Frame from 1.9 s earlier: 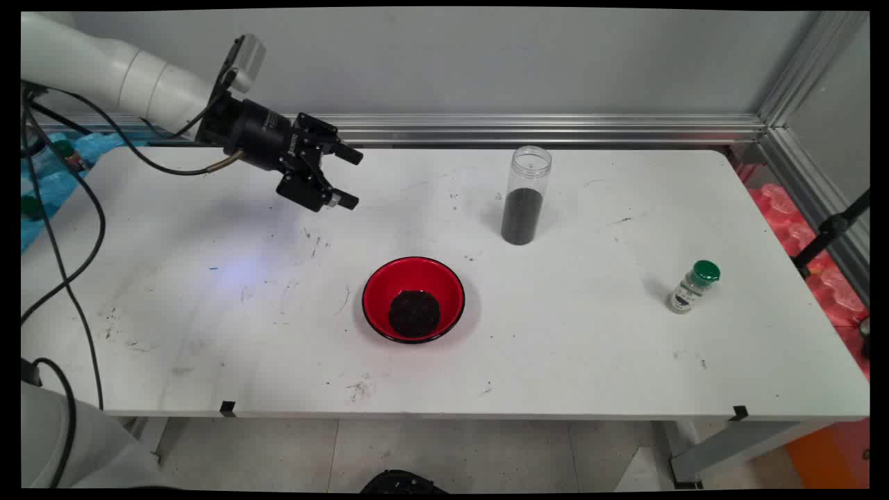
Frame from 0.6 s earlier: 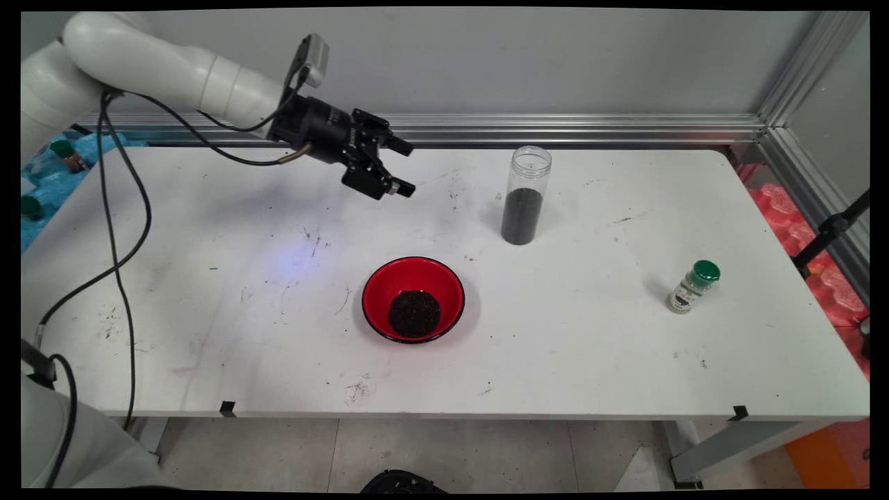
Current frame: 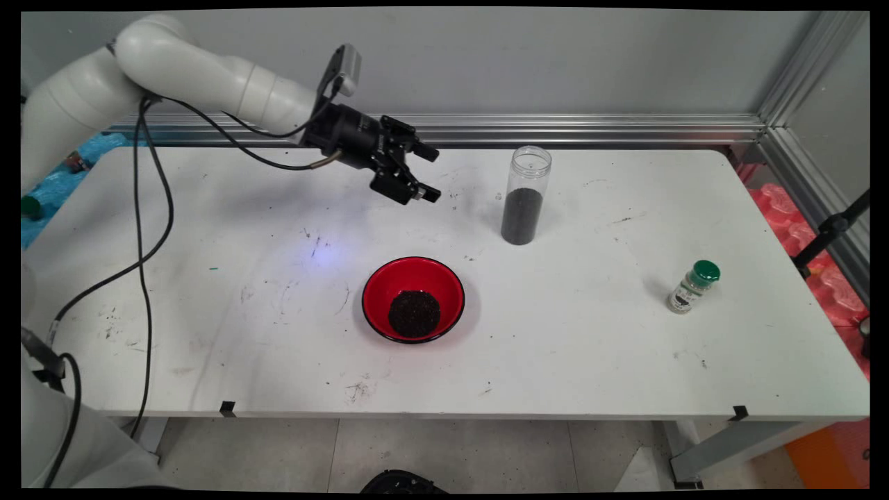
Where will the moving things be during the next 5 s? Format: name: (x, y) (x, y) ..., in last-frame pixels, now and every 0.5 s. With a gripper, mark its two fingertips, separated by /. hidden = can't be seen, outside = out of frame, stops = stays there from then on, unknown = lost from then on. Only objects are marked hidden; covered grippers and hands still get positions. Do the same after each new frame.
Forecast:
clear jar of dark granules: (525, 196) (525, 196) (525, 196) (525, 196) (525, 196) (525, 196) (525, 196) (525, 196) (526, 195) (525, 191) (523, 175)
black two-finger gripper: (436, 156)/(439, 197) (457, 162)/(458, 204) (471, 169)/(472, 210) (485, 177)/(486, 216) (498, 183)/(499, 222) (512, 189)/(513, 225) (522, 189)/(523, 225) (527, 189)/(528, 225) (529, 194)/(529, 220) (528, 189)/(528, 216) (526, 175)/(526, 201)

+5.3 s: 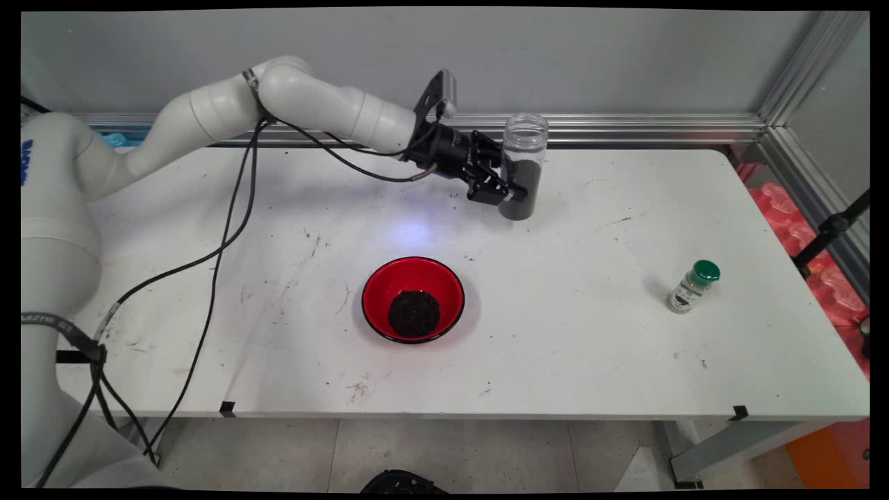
clear jar of dark granules: (522, 167) (504, 151) (483, 141) (464, 136) (449, 137) (438, 143) (431, 153) (424, 164) (419, 175) (414, 187) (413, 198)
black two-finger gripper: (525, 167)/(525, 193) (507, 153)/(507, 178) (488, 144)/(488, 169) (469, 140)/(469, 166) (453, 140)/(453, 168) (443, 144)/(441, 175) (436, 149)/(432, 183) (430, 155)/(426, 192) (427, 163)/(421, 203) (424, 172)/(417, 213) (426, 182)/(417, 218)

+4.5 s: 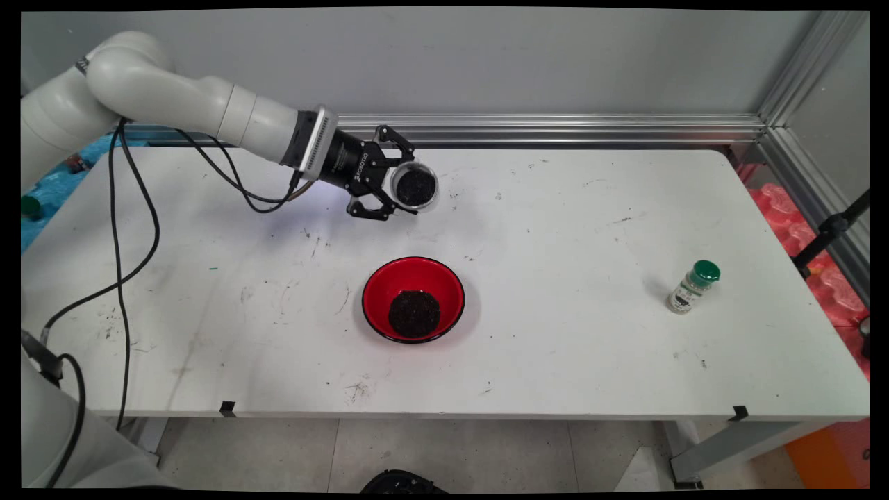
clear jar of dark granules: (414, 186) (413, 197) (413, 208) (411, 215) (412, 217) (414, 217) (418, 216) (420, 212) (420, 208) stops
black two-finger gripper: (424, 171)/(417, 212) (426, 181)/(417, 218) (429, 192)/(418, 223) (431, 196)/(419, 222) (433, 198)/(421, 219) (435, 197)/(424, 214) (439, 194)/(427, 208) (441, 190)/(430, 202) (442, 186)/(431, 197) (441, 183)/(430, 192) (440, 181)/(429, 189)

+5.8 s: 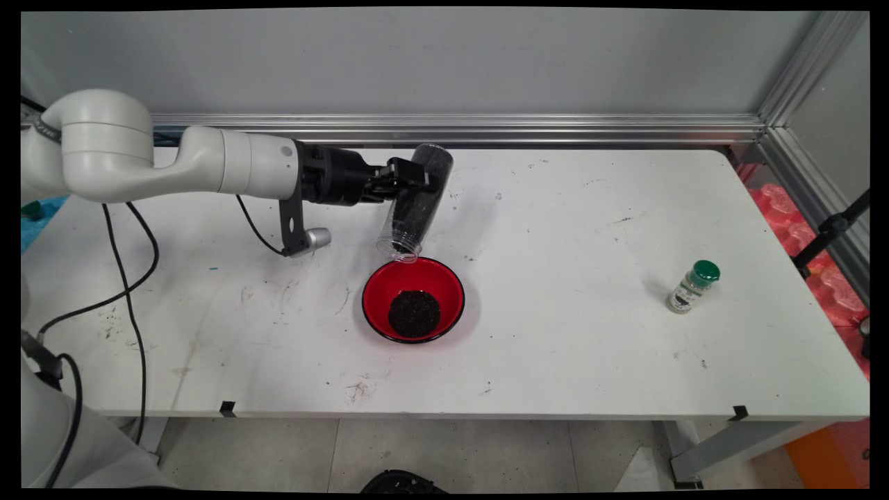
clear jar of dark granules: (417, 203) (417, 202) (418, 200) (419, 198) (420, 196) (422, 195) (424, 194) (427, 194) stops
black two-finger gripper: (439, 179)/(428, 185) (440, 178)/(429, 184) (440, 178)/(429, 182) (442, 176)/(431, 180) (444, 173)/(432, 178) (446, 173)/(434, 177) (448, 172)/(436, 176) (450, 172)/(439, 176) stops

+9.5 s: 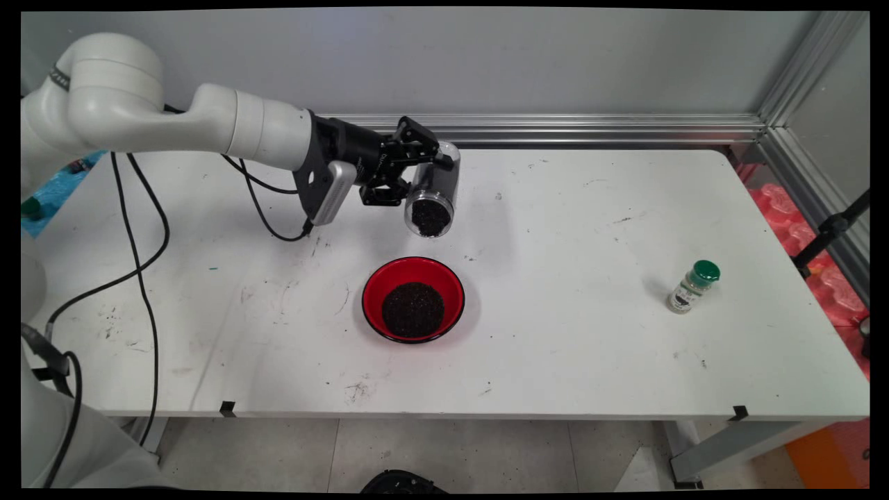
clear jar of dark granules: (433, 189) (441, 189) (449, 189) (459, 185) (468, 184) (484, 183) (501, 182) (513, 179) (525, 176) (533, 179) (542, 180)
black two-finger gripper: (453, 162)/(443, 192) (459, 164)/(450, 198) (466, 166)/(456, 205) (475, 169)/(462, 208) (482, 172)/(468, 210) (494, 175)/(482, 214) (506, 176)/(498, 213) (516, 176)/(511, 210) (526, 175)/(524, 207) (533, 178)/(533, 207) (541, 180)/(542, 208)

